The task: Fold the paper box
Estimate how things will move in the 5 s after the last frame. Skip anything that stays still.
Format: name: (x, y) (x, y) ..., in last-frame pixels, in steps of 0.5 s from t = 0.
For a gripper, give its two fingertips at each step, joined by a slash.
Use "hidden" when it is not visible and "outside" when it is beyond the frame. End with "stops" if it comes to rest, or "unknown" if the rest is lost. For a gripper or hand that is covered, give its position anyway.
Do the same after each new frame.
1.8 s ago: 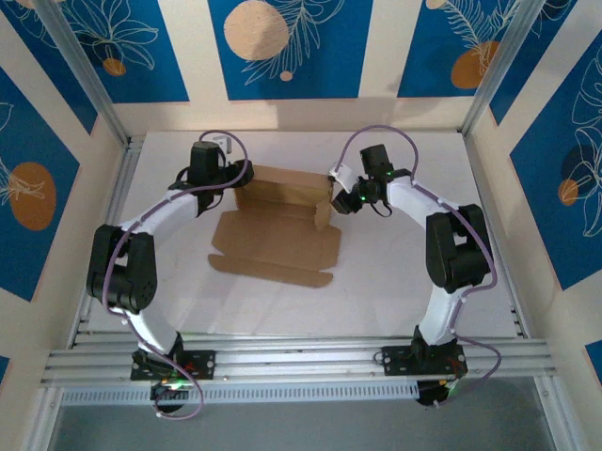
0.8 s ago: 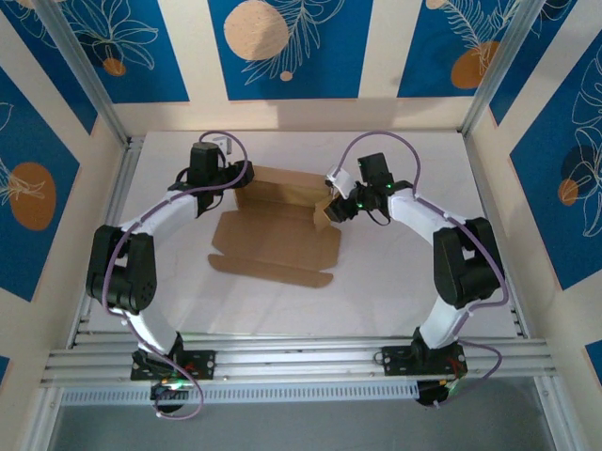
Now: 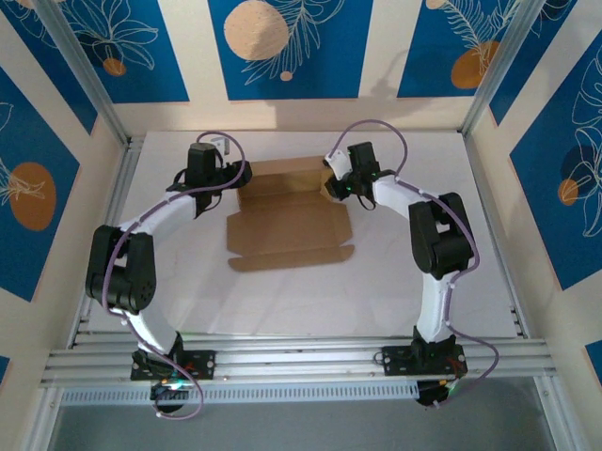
brown cardboard box: (288, 214) (300, 212) (310, 218) (301, 231) (299, 234) (298, 237) (302, 239) (314, 239) (304, 235) stops
robot's left gripper: (235, 171)/(250, 169) (244, 177)/(259, 174) (245, 186)/(267, 183) (235, 169)/(261, 171) (271, 167)/(285, 165) (287, 171)/(294, 166) stops
robot's right gripper: (327, 185)/(332, 182) (333, 175)/(335, 173) (333, 173)/(334, 172) (318, 180)/(319, 179) (314, 183)/(316, 181) (305, 187)/(311, 180) (300, 181)/(305, 172) (298, 180)/(300, 177) (298, 173)/(299, 171) (300, 171)/(306, 165) (311, 181)/(319, 171)

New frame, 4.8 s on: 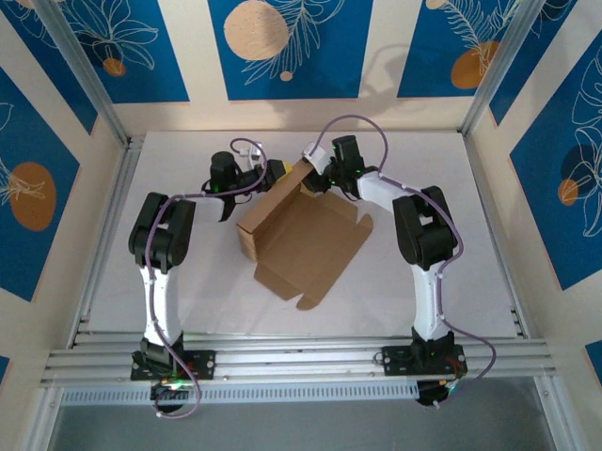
brown cardboard box: (302, 235) (306, 233) (306, 234) (304, 231) (302, 226) (286, 219) (269, 211) (269, 213) (277, 218) stops
robot's left gripper: (288, 174)/(292, 168) (289, 174)/(292, 168) (291, 174)/(294, 168) (267, 159)/(274, 152) (287, 168)/(305, 178) (273, 182)/(292, 196) (243, 175)/(261, 181) (233, 210)/(250, 208) (244, 217)/(261, 207) (225, 204)/(247, 198) (249, 234)/(269, 228)
robot's right gripper: (304, 178)/(312, 168) (309, 180)/(317, 169) (304, 176)/(306, 174) (323, 176)/(337, 164) (339, 167)/(348, 165) (355, 177)/(363, 178) (364, 171)/(370, 174) (356, 172)/(363, 174) (346, 180)/(351, 181) (342, 179)/(347, 181) (312, 186)/(317, 188)

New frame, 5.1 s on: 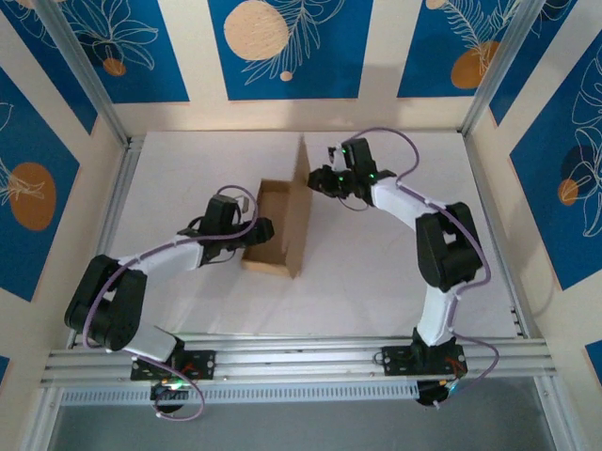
brown cardboard box: (279, 218) (288, 209) (288, 209) (288, 209) (288, 209) (288, 209) (288, 209) (290, 207) (291, 208) stops
robot's left gripper: (252, 235)/(272, 229) (244, 230)/(267, 225) (227, 232)/(252, 229) (226, 237)/(251, 237) (226, 235)/(251, 233) (224, 237)/(250, 235) (226, 236)/(252, 234) (225, 229)/(252, 227) (220, 218)/(247, 215) (196, 209)/(224, 203) (237, 144)/(262, 156)
robot's right gripper: (308, 183)/(313, 185) (316, 171)/(326, 176) (336, 165)/(351, 169) (338, 169)/(355, 172) (318, 161)/(342, 161) (316, 164)/(349, 156) (303, 164)/(337, 153) (295, 183)/(315, 170) (288, 176)/(295, 161) (275, 218)/(279, 194) (296, 206)/(318, 178)

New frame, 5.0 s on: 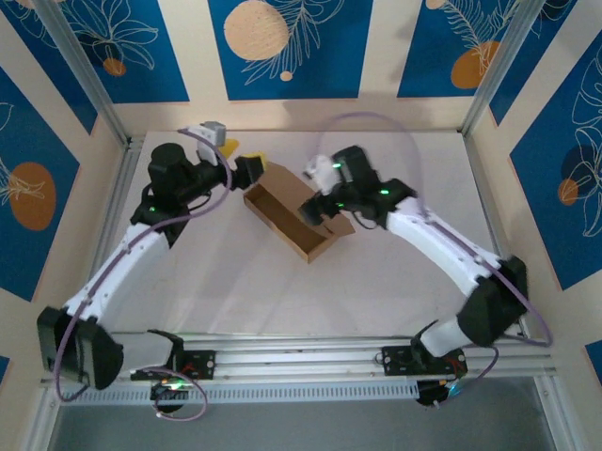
brown cardboard box: (295, 208) (295, 208) (295, 208) (295, 208) (304, 201) (302, 203) (291, 212) (284, 217) (282, 208) (281, 204) (278, 200)
robot's left gripper: (237, 143)/(262, 154) (206, 153)/(228, 145) (218, 148)/(237, 141) (239, 149)/(255, 141) (250, 165)/(260, 156) (251, 167)/(261, 155) (199, 172)/(218, 160) (178, 174)/(205, 178) (199, 174)/(222, 186) (210, 153)/(232, 166) (237, 170)/(243, 175)
robot's right gripper: (304, 206)/(328, 182) (368, 205)/(383, 212) (343, 239)/(365, 232) (330, 241)/(352, 223) (346, 190)/(353, 187) (356, 179)/(358, 179) (342, 182)/(343, 182) stops

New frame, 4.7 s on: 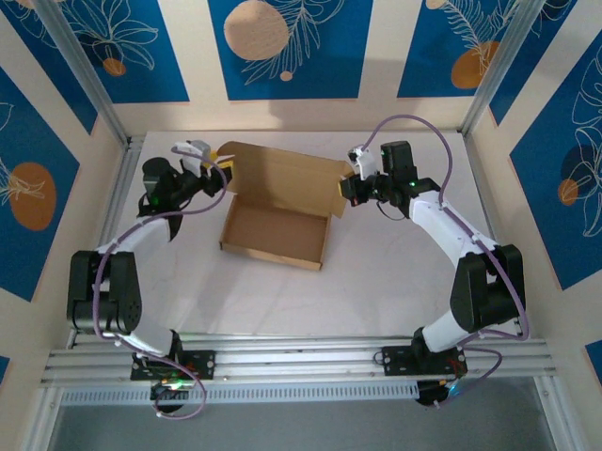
brown cardboard box: (281, 204) (277, 199) (280, 204) (279, 200) (287, 201) (284, 209) (282, 218) (279, 224) (276, 225) (278, 223) (280, 220)
robot's left gripper: (220, 154)/(233, 162) (234, 178)/(245, 185) (202, 162)/(223, 170) (225, 159)/(231, 163) (238, 173)/(242, 175) (231, 187)/(238, 188) (231, 191)/(239, 193) (231, 202)/(241, 203) (227, 201)/(237, 203) stops
robot's right gripper: (339, 186)/(340, 186) (334, 181)/(335, 181) (337, 183)/(338, 182) (338, 181)/(339, 181) (341, 178)/(343, 178) (326, 186)/(331, 186) (326, 192)/(332, 191) (328, 203)/(332, 203) (324, 202)/(328, 203) (316, 200)/(326, 202) (322, 205)/(334, 207)

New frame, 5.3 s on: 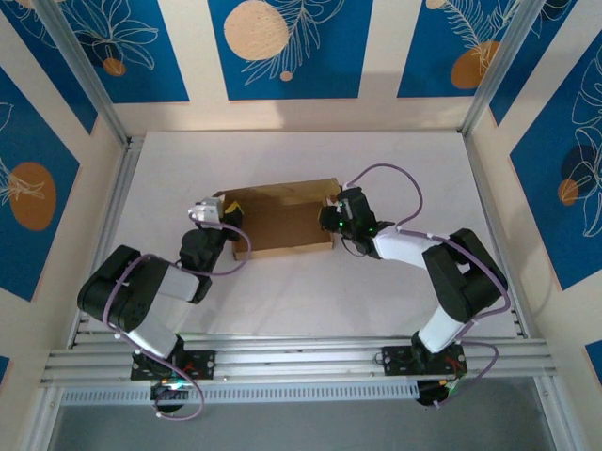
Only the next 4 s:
brown cardboard box: (281, 218) (281, 218) (287, 218) (292, 216) (295, 212) (294, 207) (293, 205) stops
robot's left gripper: (227, 201)/(237, 202) (227, 203)/(237, 204) (228, 212)/(236, 213) (232, 211)/(240, 213) (234, 208)/(241, 210) (239, 207)/(244, 209) (239, 204)/(254, 209) (217, 196)/(244, 204) (221, 182)/(242, 194)
robot's right gripper: (323, 213)/(327, 214) (315, 214)/(318, 215) (317, 222)/(329, 226) (341, 208)/(357, 209) (353, 184)/(375, 179) (341, 170)/(351, 163) (342, 178)/(343, 177) (351, 177)/(352, 177) (349, 180)/(350, 179)

